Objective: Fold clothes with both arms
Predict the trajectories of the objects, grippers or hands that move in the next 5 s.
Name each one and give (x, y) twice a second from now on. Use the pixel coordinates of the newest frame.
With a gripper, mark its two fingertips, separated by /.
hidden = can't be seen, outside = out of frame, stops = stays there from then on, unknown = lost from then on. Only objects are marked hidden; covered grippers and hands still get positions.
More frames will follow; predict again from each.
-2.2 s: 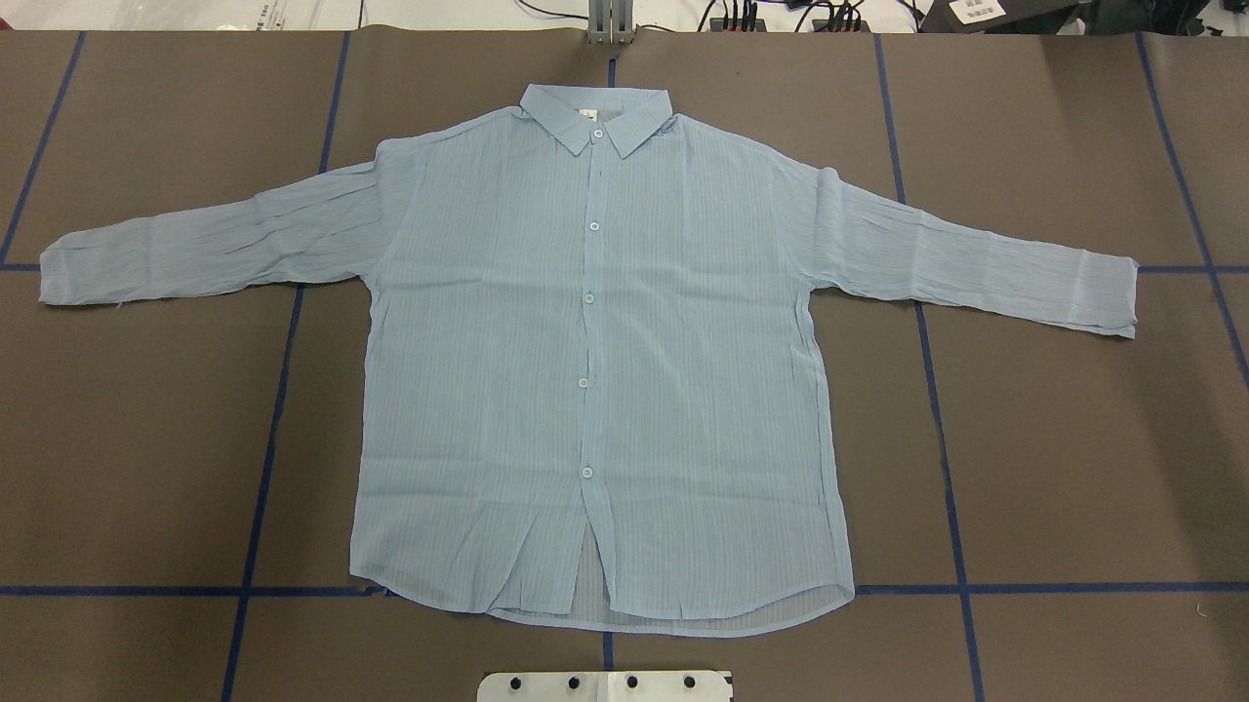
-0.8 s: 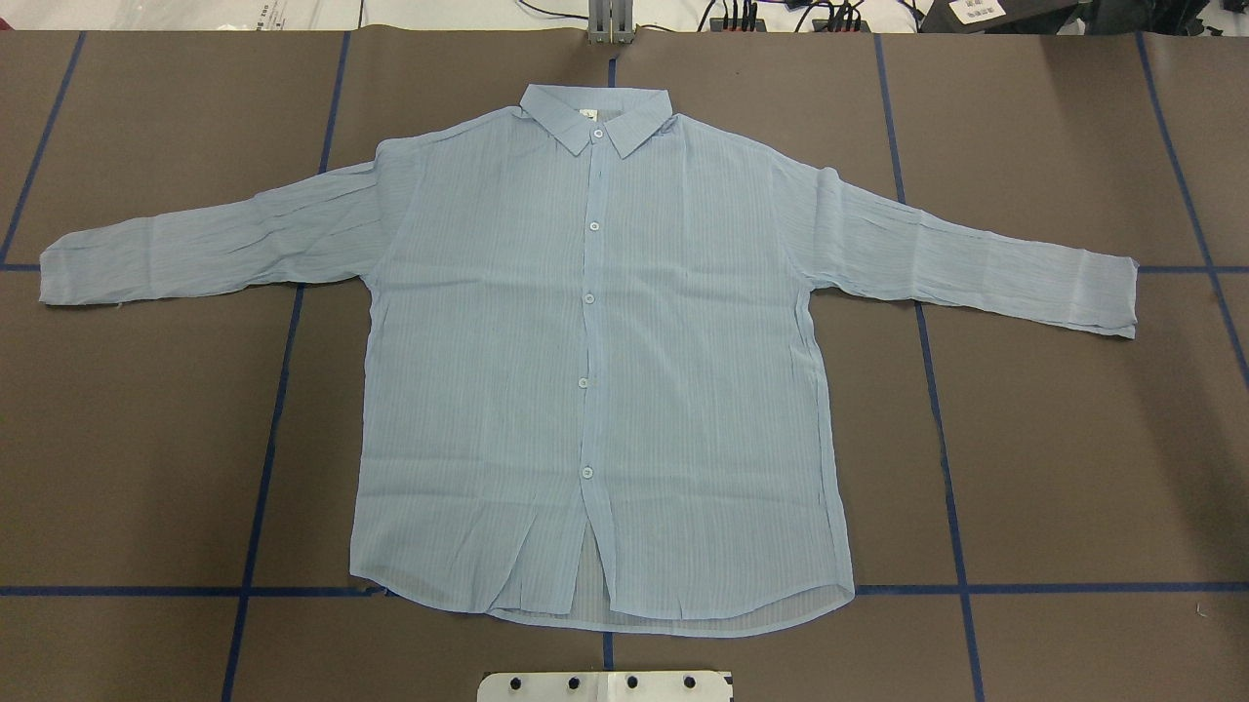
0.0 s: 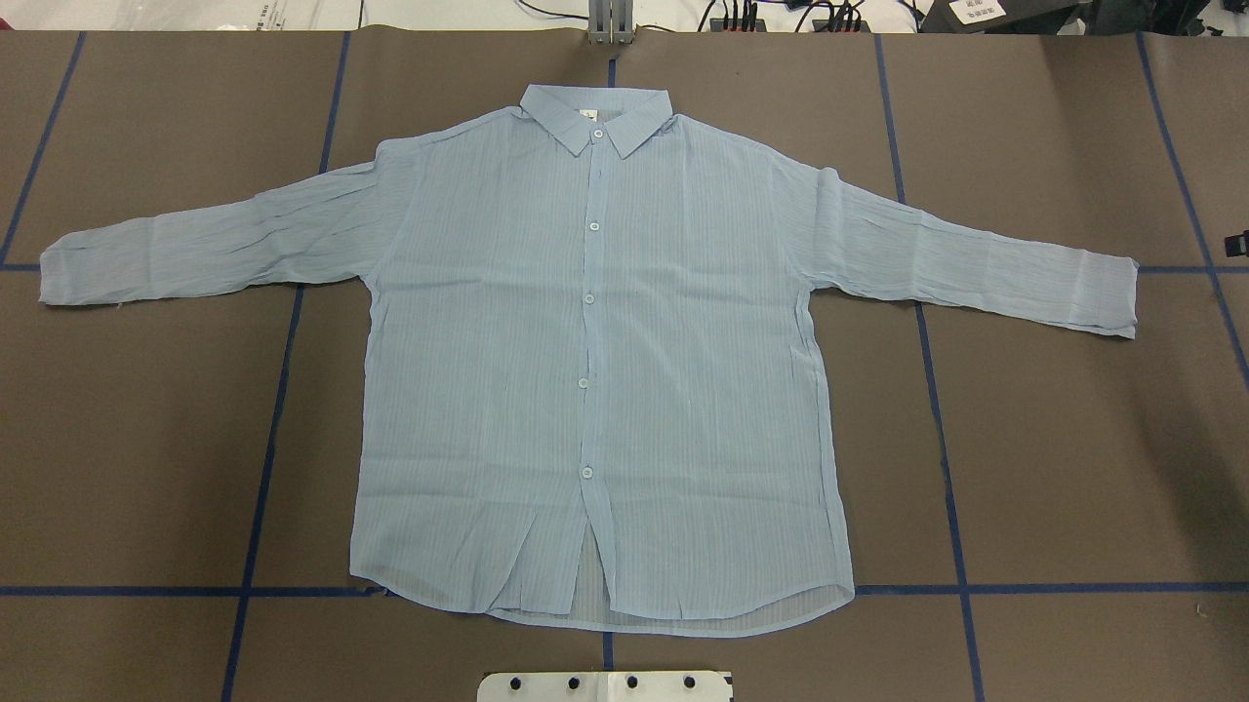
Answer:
light blue button-up shirt: (595, 355) (595, 355) (596, 355) (597, 355) (595, 354) (592, 353) (577, 354) (562, 359) stops
robot's right gripper: (1225, 250)/outside (1120, 270)/(1186, 270) (1097, 280)/(1154, 281) (1099, 284)/(1129, 285) (1101, 275)/(1101, 275) (1024, 203)/(1025, 203) (815, 151)/(815, 151) (634, 167)/(635, 167) (530, 204)/(531, 204) (515, 221)/(542, 221) (597, 171)/(674, 174)

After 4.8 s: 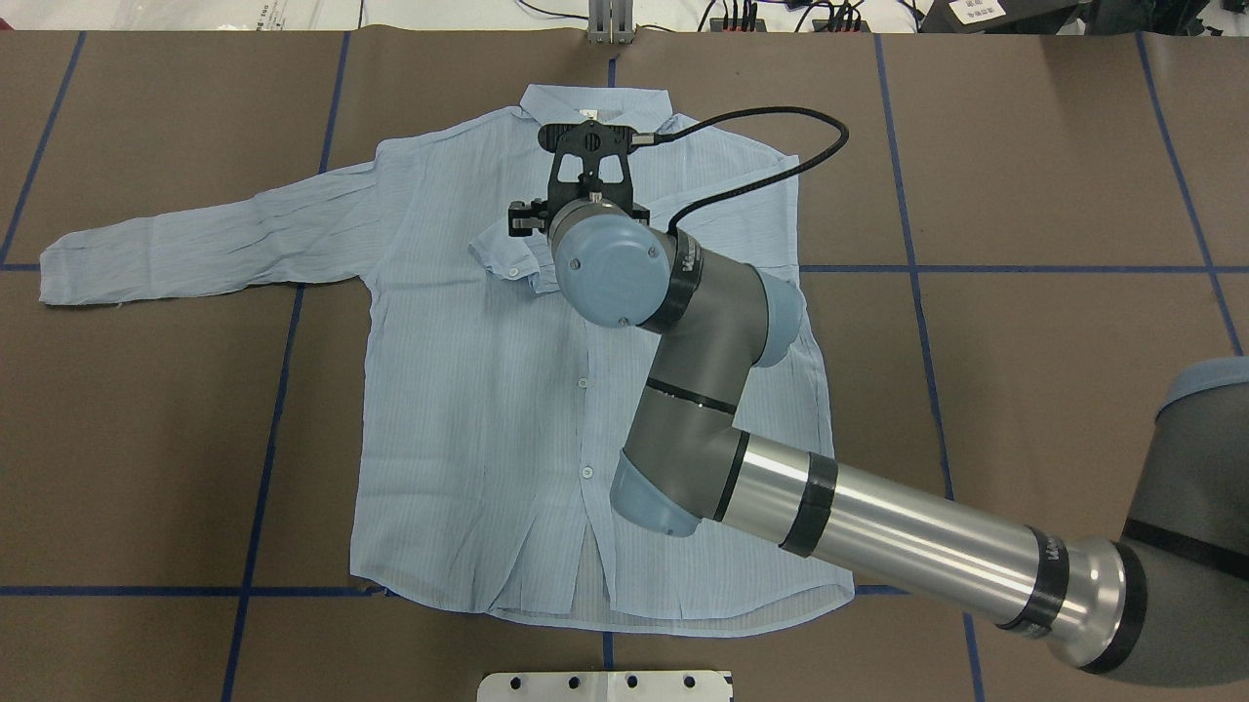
robot's left gripper: outside outside outside outside/(40, 248) (1, 264)/(47, 268) (19, 268)/(56, 271) (32, 280)/(68, 283) (30, 286)/(67, 289) (34, 291)/(65, 295) (49, 295)/(49, 295) (81, 266)/(81, 266)
robot's right gripper: (543, 204)/(601, 204) (700, 133)/(778, 132) (946, 93)/(1023, 82) (1050, 103)/(1128, 92) (1055, 104)/(1134, 93) stops

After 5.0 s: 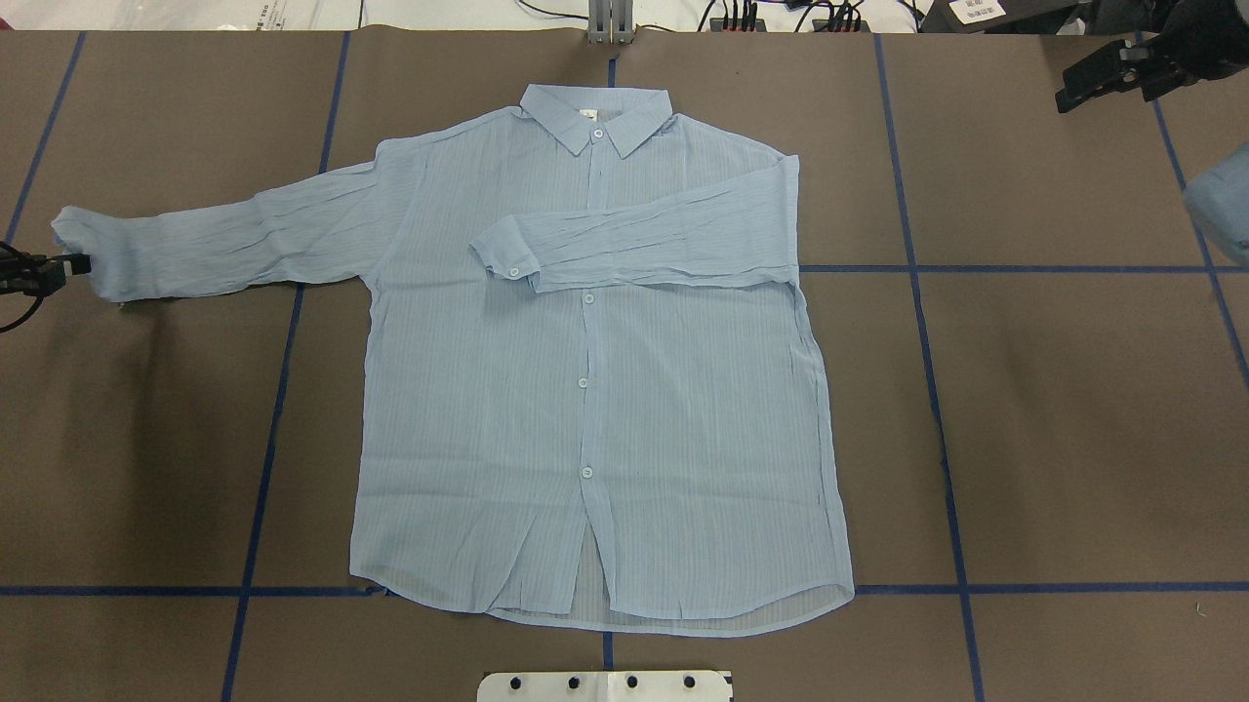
light blue button-up shirt: (560, 361) (574, 363) (584, 366) (593, 371) stops
robot's left gripper: (88, 262)/(88, 262) (225, 202)/(225, 202) (504, 202)/(505, 202) (624, 202)/(624, 202) (684, 241)/(684, 241) (690, 287)/(723, 280) (606, 321)/(675, 326) (484, 366)/(552, 379) (340, 422)/(409, 436) (299, 486)/(372, 496) (321, 527)/(376, 533)
robot's right gripper: (1059, 107)/(1138, 96) (1059, 107)/(1138, 96) (1060, 108)/(1139, 98) (1061, 110)/(1140, 100) (1061, 111)/(1140, 100) (1060, 111)/(1139, 101) (1005, 146)/(1083, 143) (900, 283)/(979, 289) (832, 414)/(911, 425) (832, 434)/(912, 445) (833, 433)/(913, 445)

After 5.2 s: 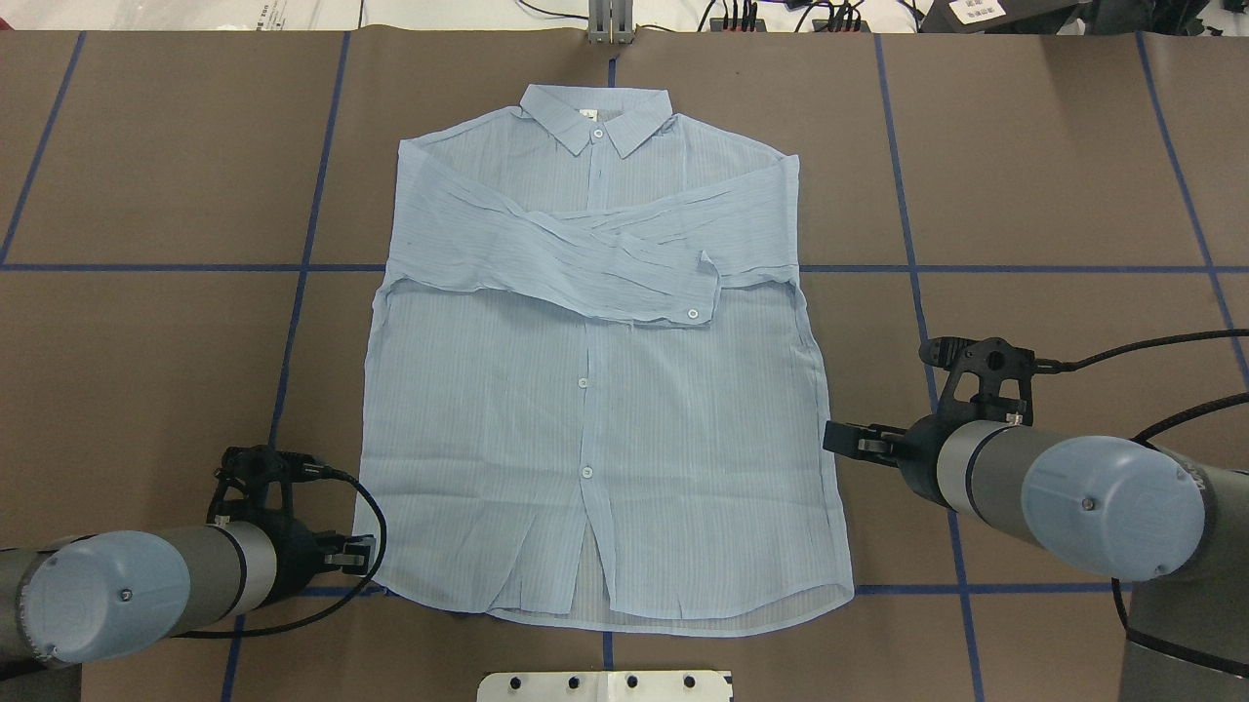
robot's left gripper: (329, 537)/(375, 543) (346, 555)/(374, 559) (351, 555)/(379, 560) (358, 556)/(370, 558) (372, 552)/(372, 552) (387, 546)/(387, 546) (387, 537)/(388, 537) stops
robot's right gripper: (834, 434)/(913, 445) (832, 434)/(912, 446) (832, 437)/(911, 449) (831, 440)/(910, 451) (836, 452)/(915, 463) (819, 496)/(889, 510) (817, 523)/(875, 535) (818, 547)/(865, 558) (832, 569)/(875, 578) (835, 576)/(863, 582) (832, 581)/(860, 587)

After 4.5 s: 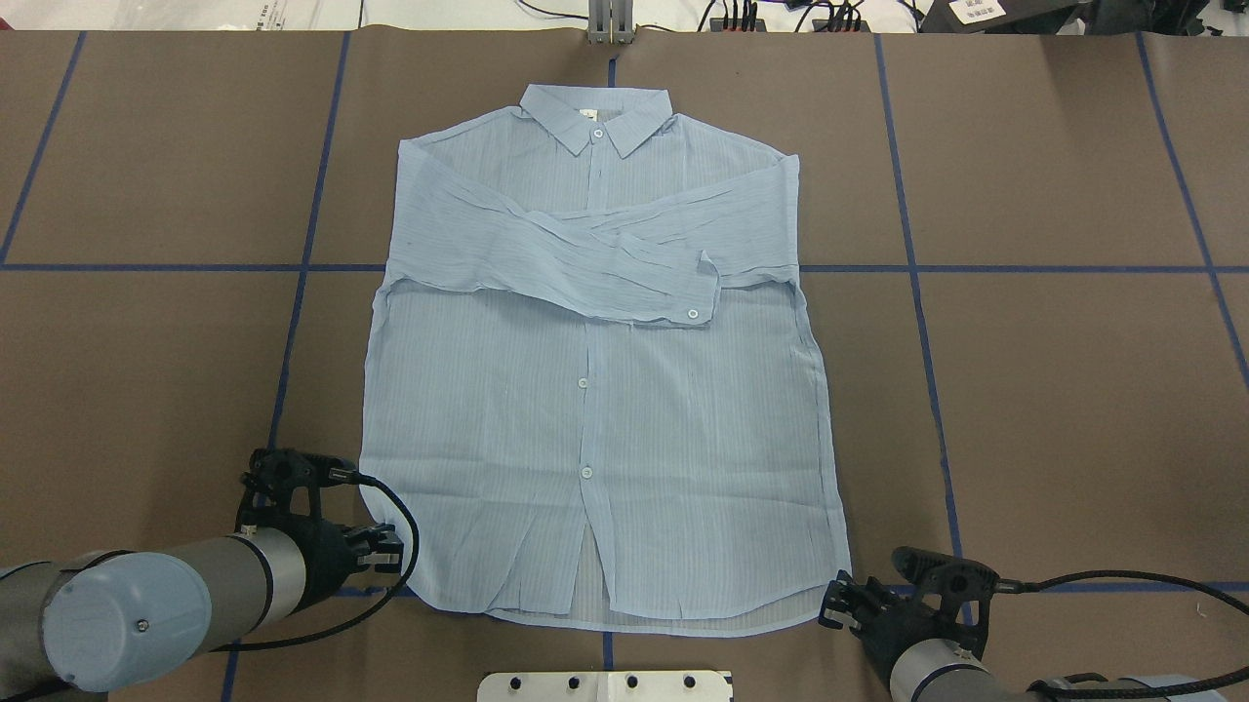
light blue button-up shirt: (599, 374) (599, 374) (599, 374) (599, 374) (601, 424) (603, 474) (607, 458) (603, 371) (603, 355) (603, 347) (603, 344)
robot's left gripper: (390, 531)/(390, 531) (391, 531)/(391, 531) (391, 530)/(391, 530) (393, 531)/(393, 531) (387, 550)/(387, 550) (299, 633)/(299, 633) (351, 526)/(351, 526) (361, 373)/(361, 373) (392, 275)/(393, 275) (412, 241)/(413, 241) (399, 236)/(400, 236)
robot's right gripper: (835, 576)/(863, 582) (832, 581)/(860, 587) (838, 588)/(850, 590) (846, 573)/(846, 573) (897, 578)/(897, 578) (921, 648)/(921, 648) (887, 542)/(887, 542) (854, 376)/(854, 376) (817, 250)/(817, 250) (806, 240)/(806, 240) (818, 250)/(818, 250)

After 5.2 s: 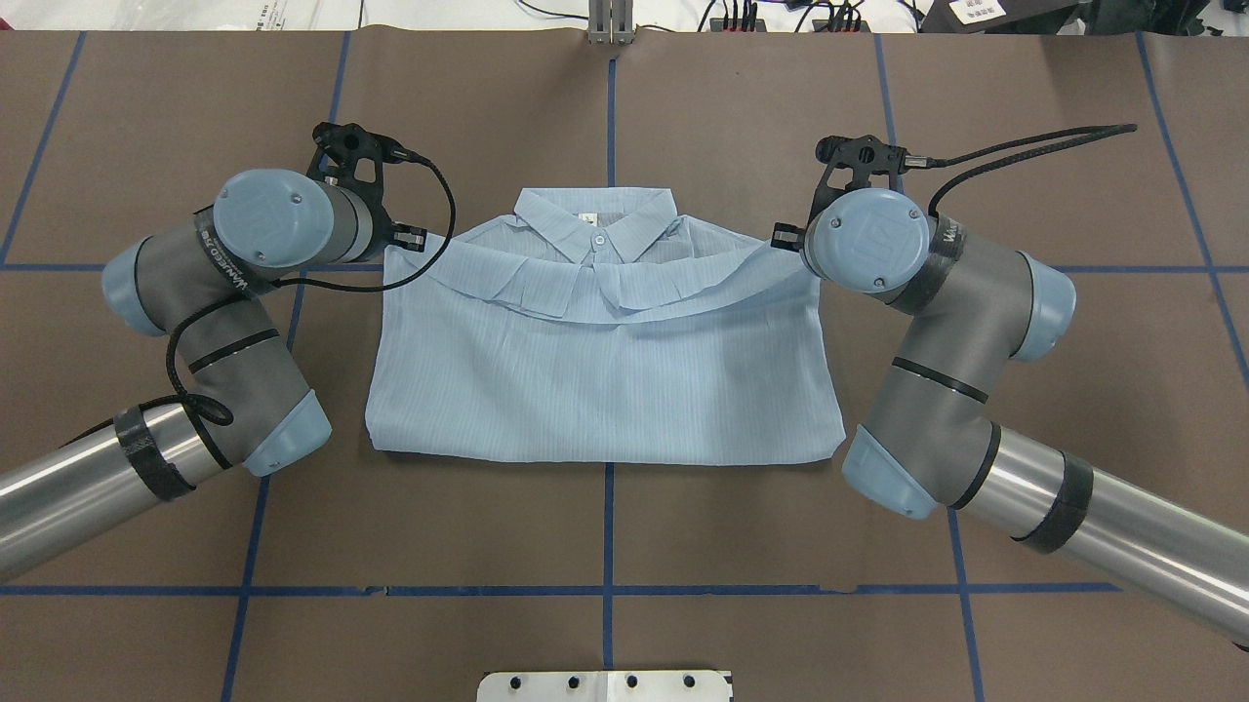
light blue button-up shirt: (603, 341) (601, 339) (601, 339) (601, 339) (601, 339) (582, 338) (552, 335) (522, 332) (436, 298) (424, 263) (424, 263)
robot's left gripper: (395, 232)/(395, 232) (389, 224)/(391, 224) (358, 232)/(410, 249) (338, 326)/(402, 346) (359, 403)/(423, 420) (390, 430)/(423, 436) (384, 432)/(385, 432) (284, 316)/(285, 316) (262, 141)/(263, 142) (340, 70)/(341, 71) (304, 72)/(343, 92)
robot's right gripper: (818, 247)/(818, 247) (822, 248)/(827, 249) (796, 240)/(858, 248) (789, 237)/(862, 246) (788, 235)/(860, 245) (788, 235)/(861, 245) (787, 237)/(859, 247) (783, 239)/(855, 249) (765, 241)/(837, 251) (740, 241)/(812, 252) (658, 227)/(727, 250)

